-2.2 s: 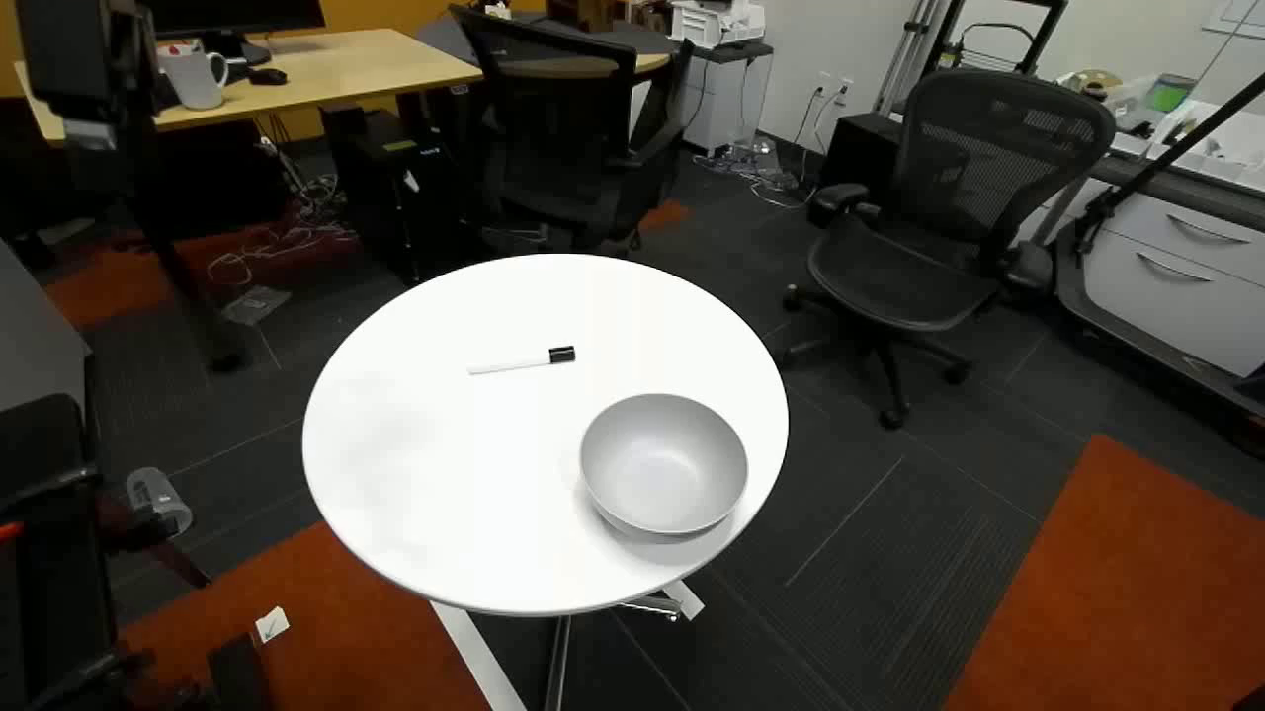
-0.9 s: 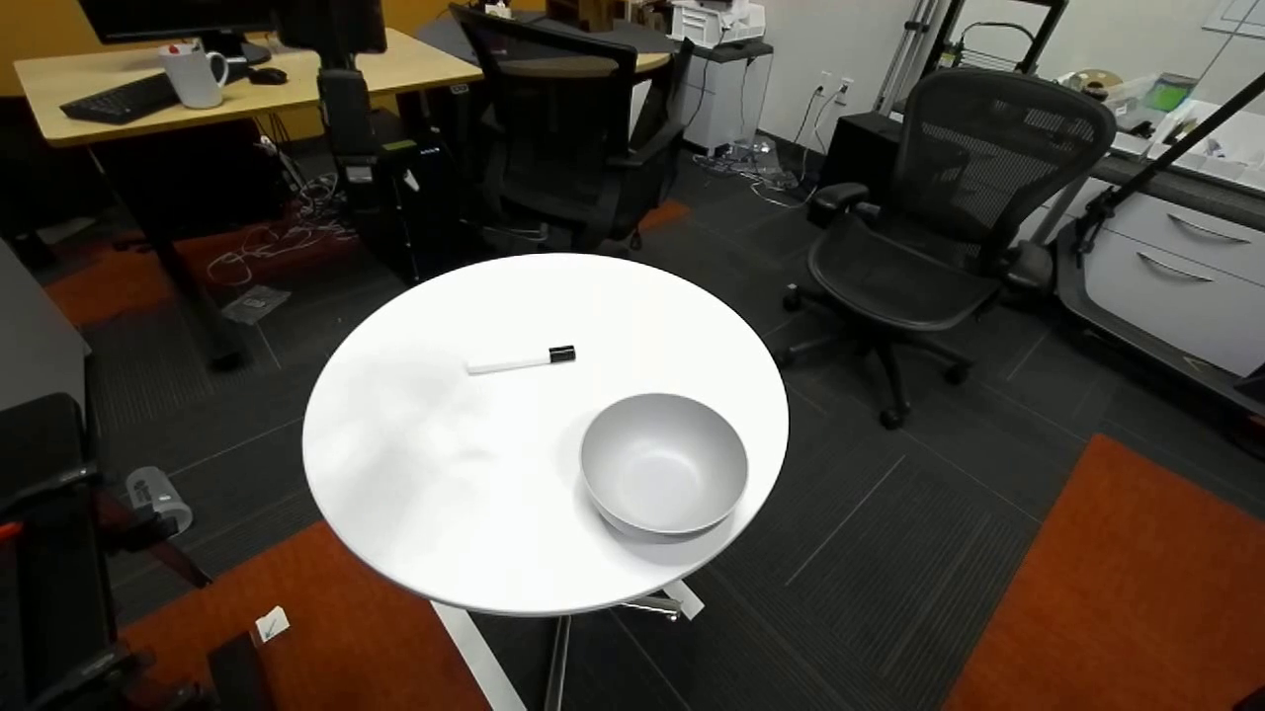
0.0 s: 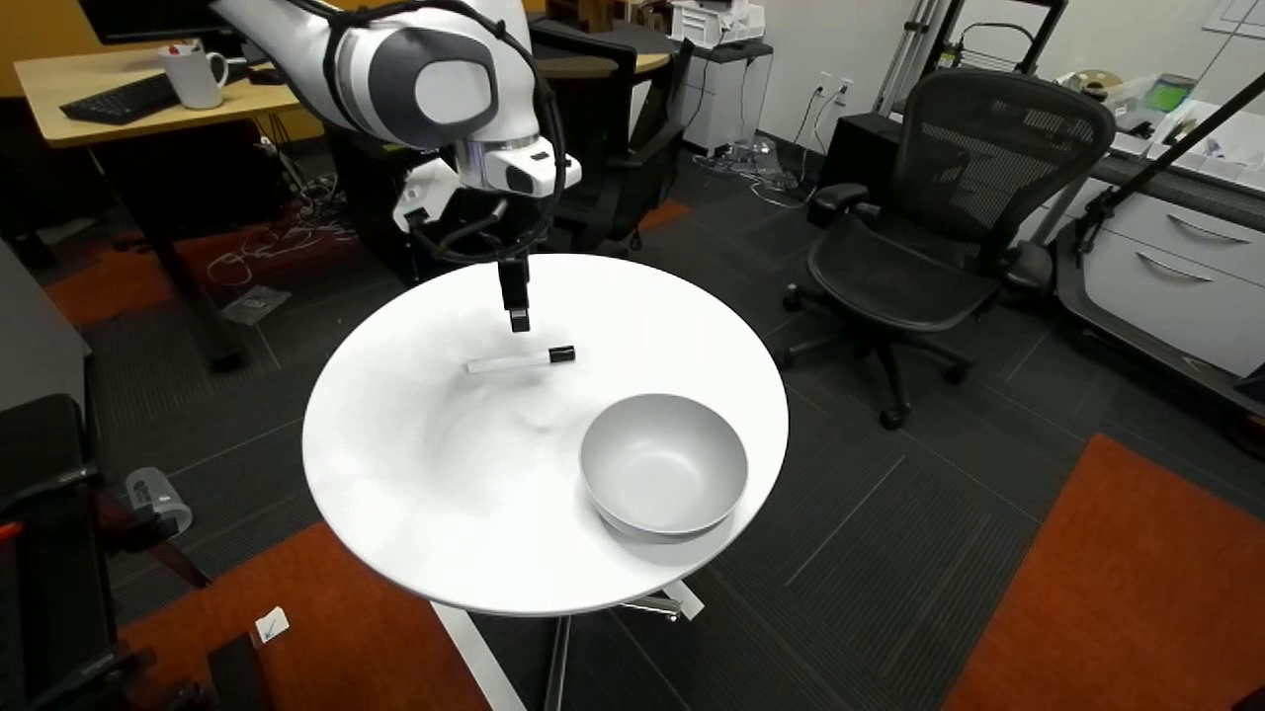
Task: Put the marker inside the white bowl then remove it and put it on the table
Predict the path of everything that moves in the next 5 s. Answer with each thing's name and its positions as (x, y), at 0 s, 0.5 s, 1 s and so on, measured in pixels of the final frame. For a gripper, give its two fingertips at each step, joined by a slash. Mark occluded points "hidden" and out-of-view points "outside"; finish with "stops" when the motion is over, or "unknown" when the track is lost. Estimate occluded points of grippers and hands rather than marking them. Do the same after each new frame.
white marker with black cap: (522, 363) (522, 363) (522, 363) (523, 357) (530, 340) (585, 332) (631, 366) (657, 394) (666, 450) (666, 470) (666, 470)
gripper: (524, 327)/(521, 292) (540, 339)/(539, 303) (546, 358)/(548, 321) (550, 359)/(551, 340) (560, 347)/(560, 339) (615, 335)/(618, 325) (665, 387)/(672, 375) (685, 419)/(696, 407) (685, 429)/(715, 398) (674, 430)/(724, 379) (674, 430)/(724, 379)

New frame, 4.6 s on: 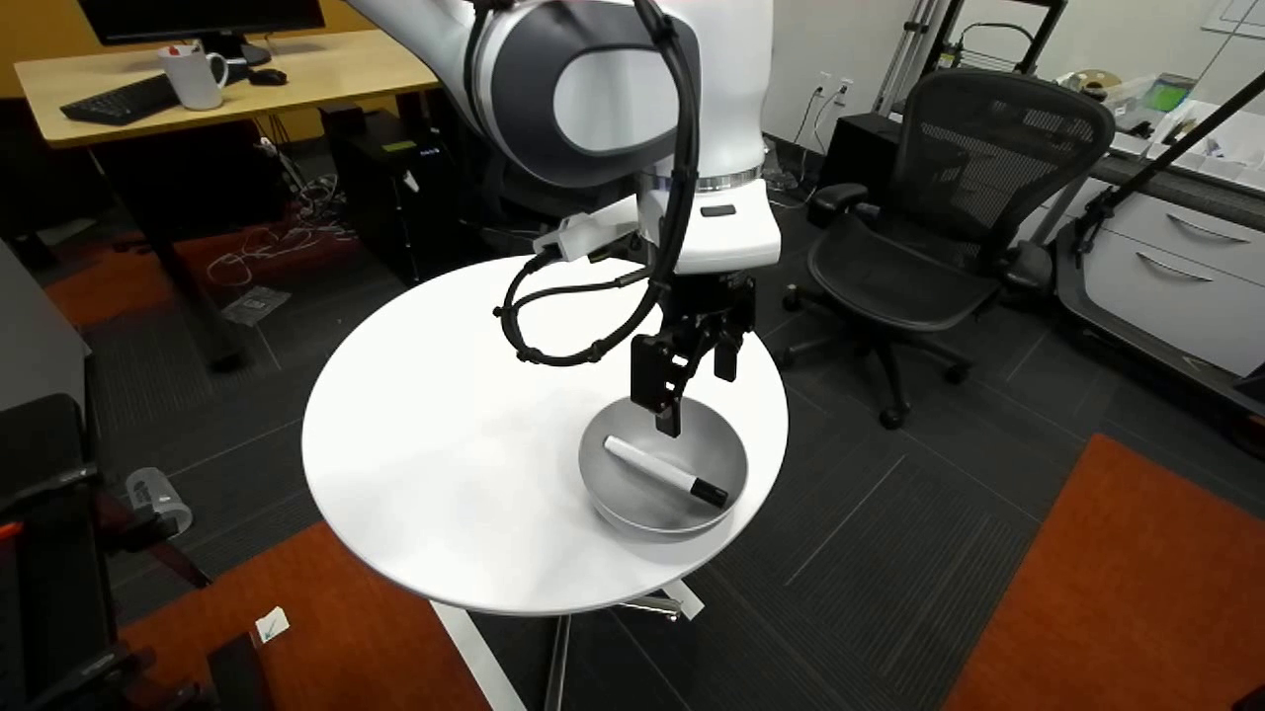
white marker with black cap: (666, 470) (666, 470) (663, 475) (660, 480) (664, 472) (665, 470) (664, 474) (669, 473) (697, 433) (687, 356) (642, 293)
gripper: (674, 430)/(724, 379) (674, 430)/(724, 379) (666, 447)/(715, 397) (649, 474)/(697, 425) (641, 491)/(688, 443) (650, 498)/(694, 451) (661, 509)/(690, 478) (677, 507)/(688, 496) (713, 467)/(725, 455) (707, 382)/(718, 369) (663, 308)/(672, 298)

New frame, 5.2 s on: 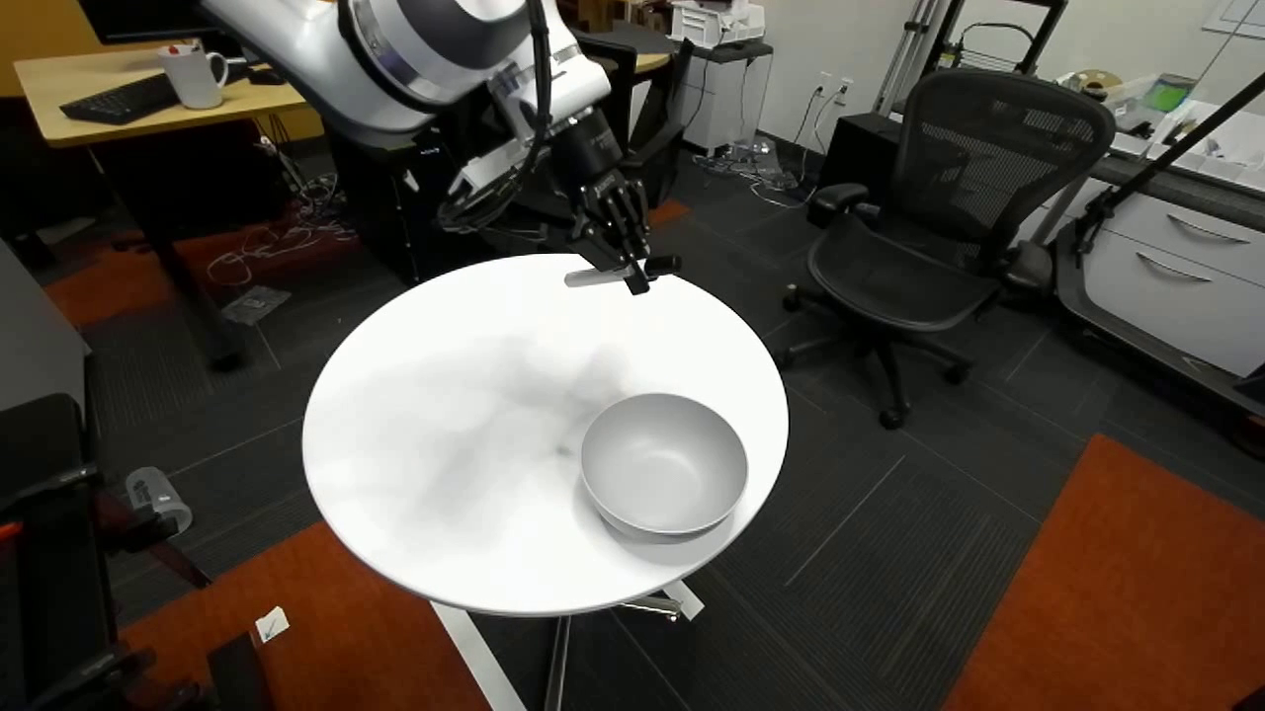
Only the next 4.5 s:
white marker with black cap: (623, 273) (596, 266) (570, 259) (540, 263) (507, 274) (489, 298) (488, 320) (485, 333) (480, 342) (476, 348)
gripper: (643, 289)/(650, 279) (599, 270)/(603, 261) (599, 271)/(602, 262) (561, 257)/(564, 249) (524, 275)/(526, 267) (508, 312)/(511, 304) (507, 317)/(513, 304) (505, 316)/(521, 284) (509, 288)/(527, 253) (507, 276)/(524, 240)

